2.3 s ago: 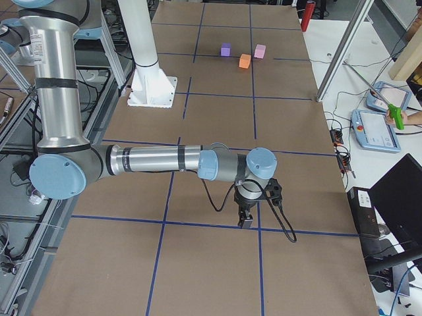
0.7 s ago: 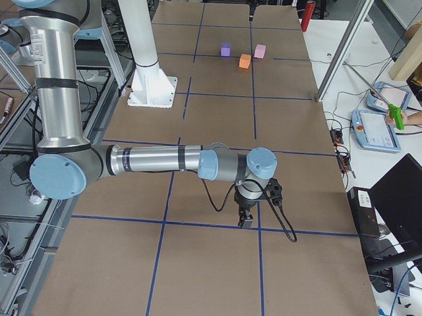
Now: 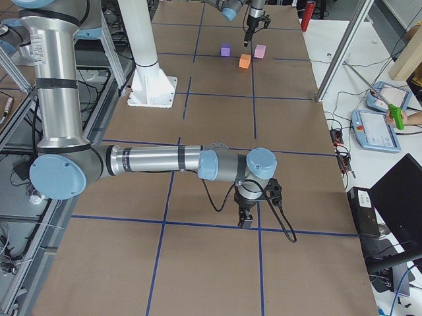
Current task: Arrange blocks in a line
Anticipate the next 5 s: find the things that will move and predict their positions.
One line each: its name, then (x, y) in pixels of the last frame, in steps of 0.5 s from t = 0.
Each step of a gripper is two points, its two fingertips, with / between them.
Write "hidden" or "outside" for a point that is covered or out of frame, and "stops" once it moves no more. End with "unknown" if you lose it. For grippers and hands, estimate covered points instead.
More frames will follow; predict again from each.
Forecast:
orange block: (245, 61) (245, 61) (245, 61) (245, 61) (245, 61) (245, 61) (246, 59) (247, 56) (245, 46) (243, 37) (243, 35)
robot's left gripper: (247, 43)/(243, 48) (247, 49)/(243, 55) (244, 54)/(241, 60) (243, 56)/(240, 63) (244, 57)/(241, 64) (244, 60)/(241, 67) (244, 61)/(242, 67) (246, 57)/(245, 61) (248, 38)/(246, 42) (242, 31)/(241, 35) (241, 35)/(241, 39)

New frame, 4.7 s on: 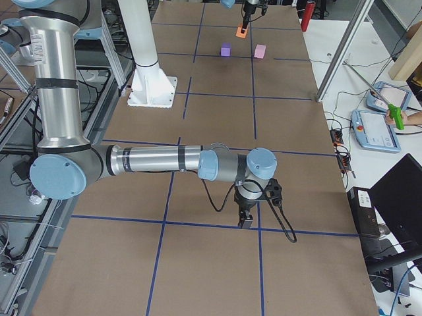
orange block: (241, 32) (245, 38) (247, 42) (247, 45) (246, 47) (245, 47) (244, 48) stops
robot's left gripper: (240, 32)/(240, 36) (243, 39)/(243, 42) (245, 43)/(245, 47) (245, 46)/(245, 50) (244, 47)/(244, 51) (243, 48)/(243, 51) (242, 49)/(242, 53) (241, 50)/(240, 54) (241, 48)/(241, 54) (243, 46)/(242, 52) (248, 30)/(247, 36)

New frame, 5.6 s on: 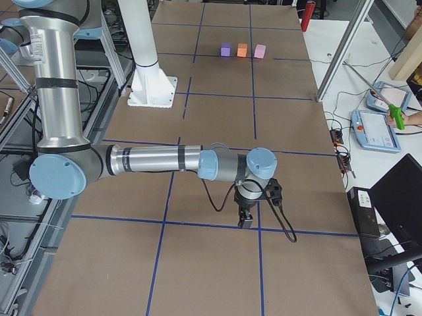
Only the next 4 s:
robot's left gripper: (246, 2)/(243, 8) outside outside outside outside stops

